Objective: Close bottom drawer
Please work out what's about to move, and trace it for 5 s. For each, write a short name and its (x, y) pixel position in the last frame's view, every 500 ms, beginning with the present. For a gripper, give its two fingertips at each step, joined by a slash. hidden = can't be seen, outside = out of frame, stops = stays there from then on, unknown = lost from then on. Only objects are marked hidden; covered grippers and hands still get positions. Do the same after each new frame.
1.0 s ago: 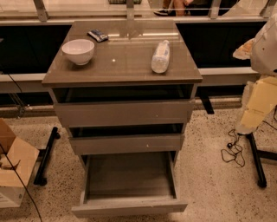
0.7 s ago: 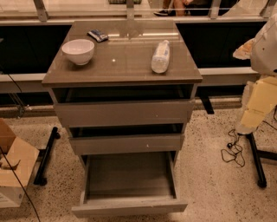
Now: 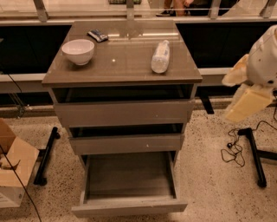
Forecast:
robot gripper with yellow fingers: (223, 82)/(226, 118) (196, 122)/(198, 135) (170, 150)/(171, 154) (167, 154)/(169, 158) (161, 161)/(163, 165) (164, 173)/(165, 177) (166, 186)/(168, 190) (167, 195)/(168, 199) (164, 200)/(165, 205) (159, 207)/(161, 211) (157, 211)/(159, 215)

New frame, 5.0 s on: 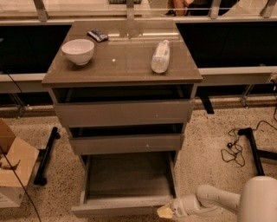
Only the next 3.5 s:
grey drawer: (130, 185) (130, 181) (129, 173) (129, 172) (129, 171) (129, 164) (129, 160) (129, 156)
robot gripper with yellow fingers: (157, 211)/(159, 215) (154, 208)/(156, 212) (152, 202)/(154, 206) (149, 199)/(150, 203) (145, 195)/(146, 199) (142, 188)/(143, 192) (140, 181)/(141, 184) (138, 174)/(139, 177)

